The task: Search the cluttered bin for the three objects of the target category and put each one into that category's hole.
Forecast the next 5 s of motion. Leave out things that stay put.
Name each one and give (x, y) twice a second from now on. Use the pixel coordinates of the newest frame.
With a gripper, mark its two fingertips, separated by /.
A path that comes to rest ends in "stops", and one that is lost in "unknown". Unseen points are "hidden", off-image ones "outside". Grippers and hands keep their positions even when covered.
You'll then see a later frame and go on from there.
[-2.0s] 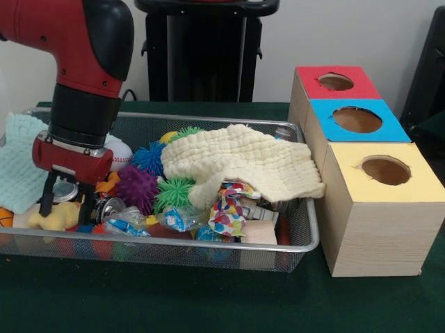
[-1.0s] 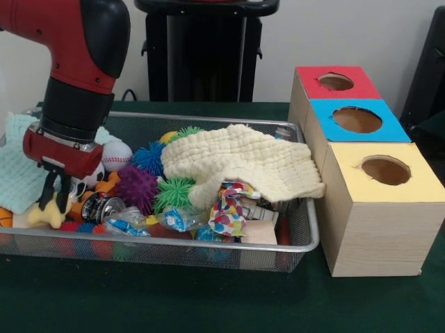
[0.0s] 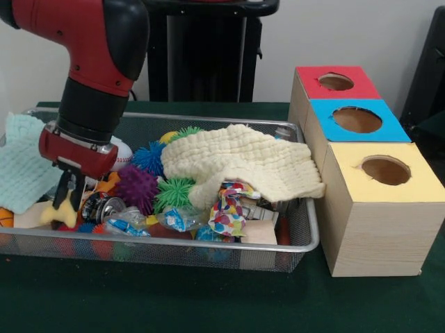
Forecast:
yellow sponge: (61, 210) (79, 163) (116, 113) (193, 86) (243, 84) (252, 89) (284, 61) (309, 39) (298, 47) (295, 57) (307, 55)
gripper: (61, 209)/(61, 209) (76, 167)/(76, 167) (116, 110)/(116, 110) (179, 85)/(179, 85) (241, 81)/(241, 81) (251, 87)/(251, 87) (266, 65)/(266, 65) (311, 35)/(311, 35) (299, 42)/(299, 42) (290, 64)/(290, 64) (310, 52)/(310, 52)

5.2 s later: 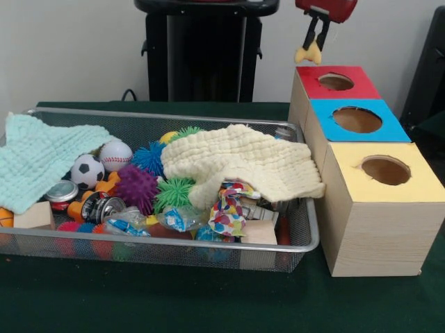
yellow sponge: (310, 51) (310, 53) (319, 64) (327, 70) (329, 72) (333, 73) (337, 74) hidden hidden hidden hidden
gripper: (310, 51)/(310, 51) (310, 50)/(310, 50) (315, 59)/(315, 59) (328, 69)/(328, 69) (329, 75)/(329, 75) (333, 79)/(332, 78) (361, 84)/(339, 77) (374, 62)/(352, 55) (381, 44)/(357, 37) (369, 49)/(346, 42) (324, 70)/(302, 61)

